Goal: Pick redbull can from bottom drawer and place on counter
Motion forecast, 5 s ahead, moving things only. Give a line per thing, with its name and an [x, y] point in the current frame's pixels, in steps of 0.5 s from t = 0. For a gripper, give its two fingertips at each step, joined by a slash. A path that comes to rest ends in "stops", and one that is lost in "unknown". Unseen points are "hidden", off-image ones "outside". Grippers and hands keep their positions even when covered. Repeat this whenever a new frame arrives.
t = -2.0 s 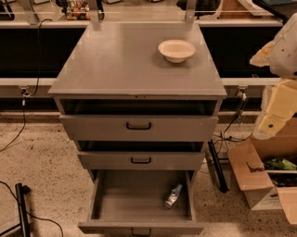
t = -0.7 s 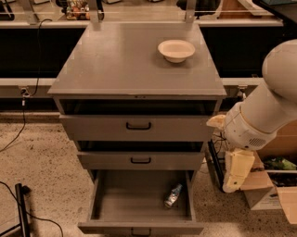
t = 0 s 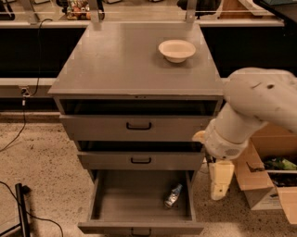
robot gripper: [194, 138]/[216, 198] [186, 160]/[214, 213] [181, 163]/[211, 215] [179, 171]/[213, 220] [177, 175]/[213, 222] [170, 179]/[206, 223] [166, 184]/[203, 224] [159, 189]/[196, 225] [154, 192]/[193, 221] [154, 193]/[195, 217] [160, 189]/[200, 209]

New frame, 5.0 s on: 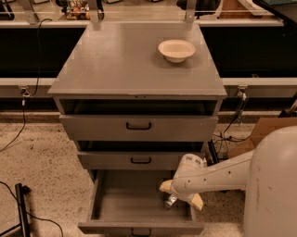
robot gripper: [160, 189]/[200, 209] [169, 180]/[208, 197] [170, 178]/[207, 194] [171, 181]/[204, 196] [177, 189]/[198, 200] [176, 192]/[197, 203] [173, 191]/[193, 204] [171, 192]/[189, 204] [169, 192]/[186, 203] [169, 191]/[185, 201] [168, 193]/[183, 202]

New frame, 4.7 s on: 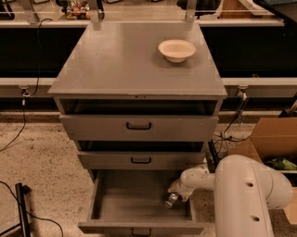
silver and blue Red Bull can: [174, 195] [174, 196] [175, 197] [175, 197] [175, 197] [175, 196] [174, 195] [174, 194] [175, 194] [178, 197] [182, 206]
robot gripper: [168, 191]/[184, 201] [167, 194]/[182, 203] [166, 196]/[180, 205] [165, 197]/[179, 205] [166, 197]/[179, 205] [166, 196]/[178, 204] [166, 194]/[177, 204] [166, 193]/[177, 203] [167, 193]/[178, 204] [170, 197]/[180, 207] [175, 210]/[186, 216]

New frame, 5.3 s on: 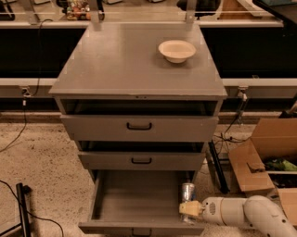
silver and blue Red Bull can: [188, 203] [187, 200] [194, 186] [205, 167] [214, 150] [209, 131] [207, 125] [195, 105] [181, 80] [176, 68] [177, 65]
robot gripper: [180, 209]/[190, 214] [178, 207]/[189, 212] [185, 194]/[198, 197] [196, 176]/[212, 176] [205, 157]/[221, 156] [201, 137]/[217, 136] [199, 131]/[215, 130] [188, 111]/[205, 111] [173, 85]/[194, 87] [168, 73]/[189, 77] [168, 69]/[188, 75]

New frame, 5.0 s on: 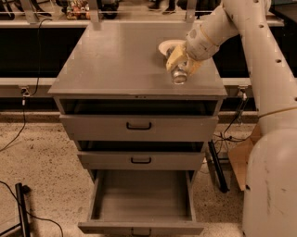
silver and blue Red Bull can: [177, 65] [182, 69] [187, 73] [189, 74] [187, 72] [184, 70] [181, 69] [181, 74] [174, 77] stops
robot gripper: [168, 69]/[188, 75] [173, 72]/[193, 79] [178, 75]/[198, 82] [180, 77]/[200, 84] [177, 76]/[197, 82] [174, 74]/[194, 80] [171, 74]/[192, 79] [165, 72]/[199, 79] [158, 65]/[206, 78] [155, 55]/[208, 72] [155, 44]/[206, 65]

